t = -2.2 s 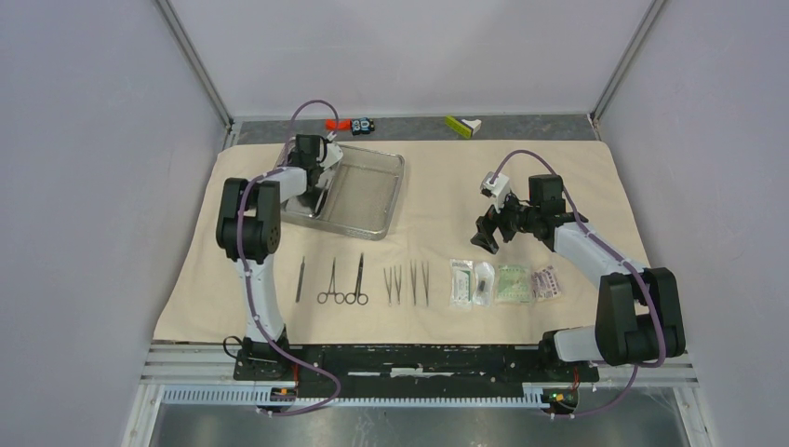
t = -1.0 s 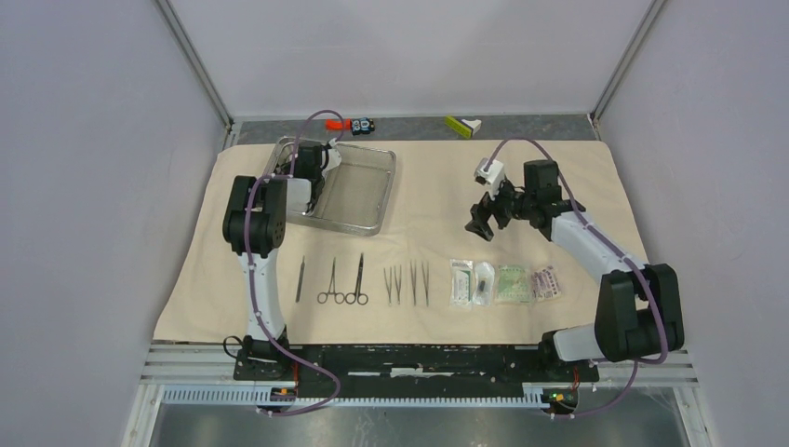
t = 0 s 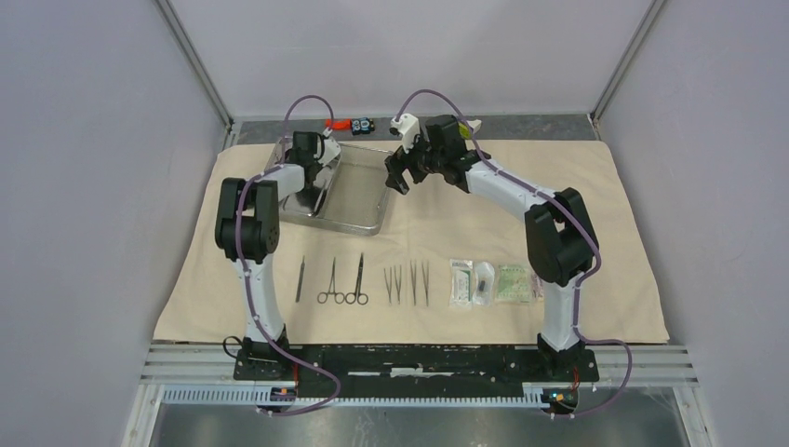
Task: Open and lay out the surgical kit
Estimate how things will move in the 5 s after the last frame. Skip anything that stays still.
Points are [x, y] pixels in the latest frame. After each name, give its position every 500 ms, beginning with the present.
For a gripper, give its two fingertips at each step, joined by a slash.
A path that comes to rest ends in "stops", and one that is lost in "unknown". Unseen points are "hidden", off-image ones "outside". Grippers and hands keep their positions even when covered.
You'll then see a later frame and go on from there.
small steel tray: [306, 180] [322, 183] [338, 186] [339, 186] [339, 186] [339, 186] [339, 186] [338, 186] [336, 186] stops
dark-handled scalpel: [319, 199] [336, 201] [352, 204] stops
robot's left gripper: [292, 171]/[297, 176] [319, 182]/[325, 186] [333, 182]/[341, 186] [319, 171]/[334, 178] [308, 168]/[329, 179] [309, 174]/[327, 184] [310, 171]/[323, 179] [314, 173]/[320, 177] [309, 171]/[320, 178] stops
robot's right gripper: [387, 183]/[405, 160] [409, 177]/[429, 156] [417, 189]/[437, 168] [418, 192]/[437, 170] stops

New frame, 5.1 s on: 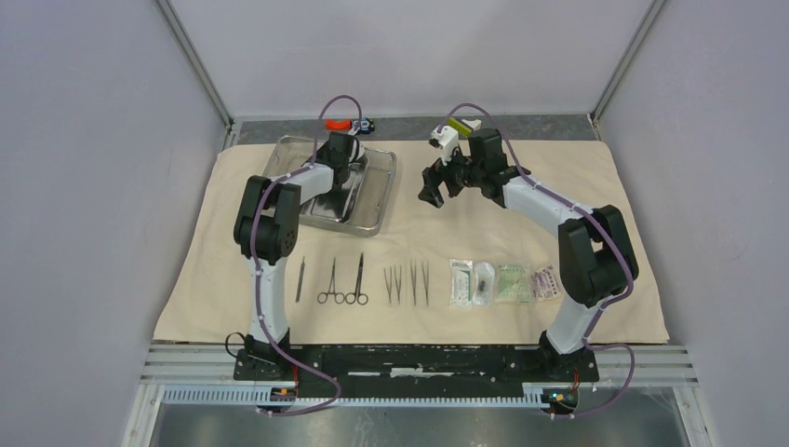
dark-handled scalpel: [348, 202] [347, 202] [346, 201] [345, 201] [342, 199] [341, 198] [340, 197] [338, 196] [336, 195] [329, 191] [319, 185]
robot's left gripper: [306, 167]/[317, 178] [306, 162]/[319, 175] [306, 162]/[319, 177] [304, 162]/[317, 176] [301, 161]/[312, 172] [300, 161]/[310, 172] [300, 160]/[308, 169] [302, 159]/[304, 162] [304, 159]/[304, 159] [305, 160]/[305, 160] [309, 157]/[309, 157]

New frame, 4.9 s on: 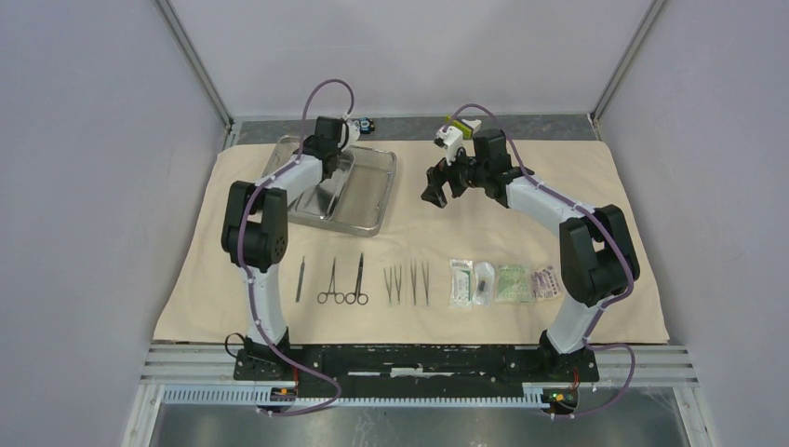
dark-handled scalpel: [323, 188] [300, 175] [307, 196] [288, 229] [272, 256] [279, 249] [311, 251] [318, 251] stops
robot's left gripper: [308, 158]/[308, 158] [310, 161]/[310, 161] [312, 188]/[312, 188] [278, 231]/[278, 231] [279, 246]/[279, 246] [285, 236]/[285, 236] [317, 243]/[317, 243] [325, 242]/[325, 242] [327, 249]/[327, 249] stops
robot's right gripper: [423, 196]/[440, 176] [423, 196]/[440, 176] [423, 195]/[441, 174] [423, 198]/[440, 178] [417, 202]/[435, 180] [394, 218]/[406, 192] [351, 234]/[350, 214] [346, 248]/[343, 232] [339, 245]/[337, 229] [336, 250]/[334, 238] [336, 250]/[335, 242]

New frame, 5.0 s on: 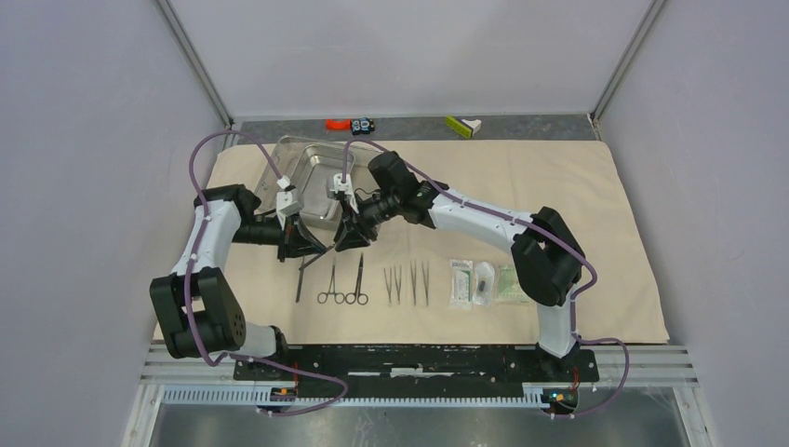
dark-handled scalpel: [319, 254] [319, 254] [320, 255] [322, 252] [328, 237] hidden hidden hidden hidden hidden [273, 262]
robot's left gripper: [326, 249]/[326, 249] [326, 250]/[326, 250] [326, 250]/[326, 250] [312, 215]/[321, 239] [330, 209]/[337, 237] [342, 215]/[346, 238] [345, 221]/[347, 232] [346, 226]/[347, 228] [345, 228]/[346, 230] [328, 241]/[329, 243] [286, 253]/[288, 254]
robot's right gripper: [336, 250]/[334, 242] [333, 247]/[332, 242] [333, 246]/[333, 246] [340, 243]/[340, 243] [348, 231]/[348, 231] [351, 227]/[351, 227] [354, 225]/[354, 225] [354, 224]/[354, 224] [353, 225]/[354, 224] [365, 212]/[372, 204] [375, 211]/[383, 203]

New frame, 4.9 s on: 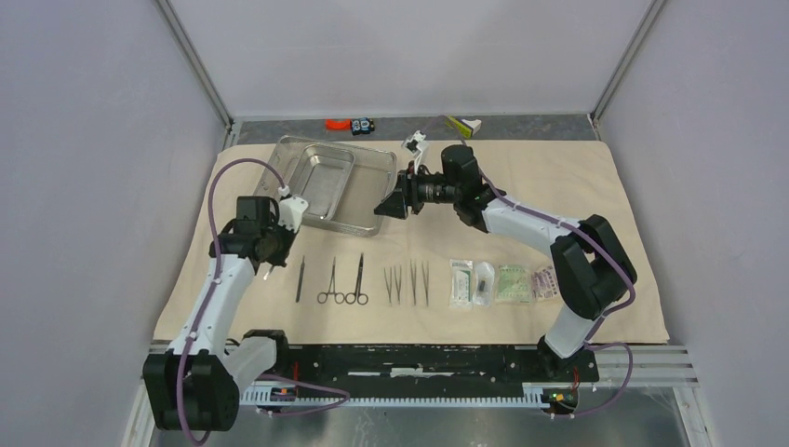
dark-handled scalpel: [272, 263] [276, 257] [281, 251] [286, 255] [286, 259] [288, 263] [289, 265] [291, 273] stops
robot's left gripper: [286, 252]/[288, 253] [285, 267]/[287, 268] [287, 246]/[289, 247] [291, 255]/[293, 255] [290, 262]/[292, 261] [292, 266]/[294, 266] [293, 266]/[295, 266] [290, 267]/[294, 267] stops

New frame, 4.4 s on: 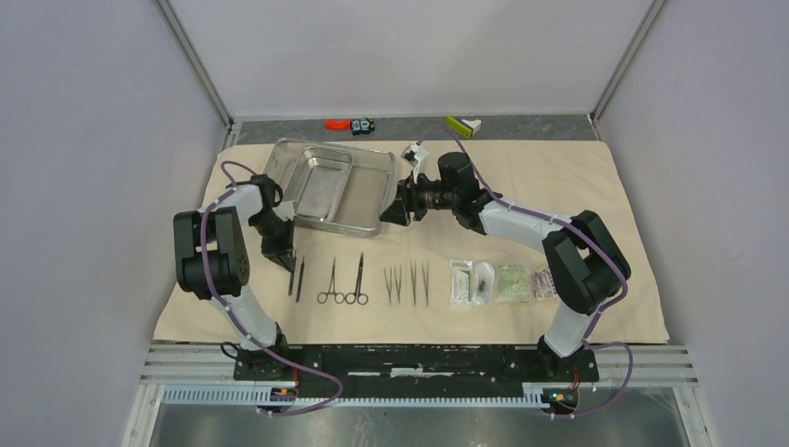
robot's left gripper: [292, 269]/[293, 269] [291, 271]/[291, 271] [290, 261]/[296, 261] [293, 251]/[299, 252] [294, 256]/[297, 256] [295, 256]/[295, 256] [294, 257]/[295, 257] [294, 262]/[294, 262] [292, 261]/[294, 262] [284, 241]/[297, 243] [307, 211]/[326, 223]
robot's right gripper: [380, 217]/[389, 209] [381, 217]/[390, 208] [381, 217]/[390, 208] [382, 216]/[391, 207] [382, 216]/[391, 207] [383, 215]/[392, 206] [382, 215]/[392, 206] [382, 214]/[392, 206] [382, 214]/[392, 206] [387, 210]/[398, 199] [422, 187]/[435, 172]

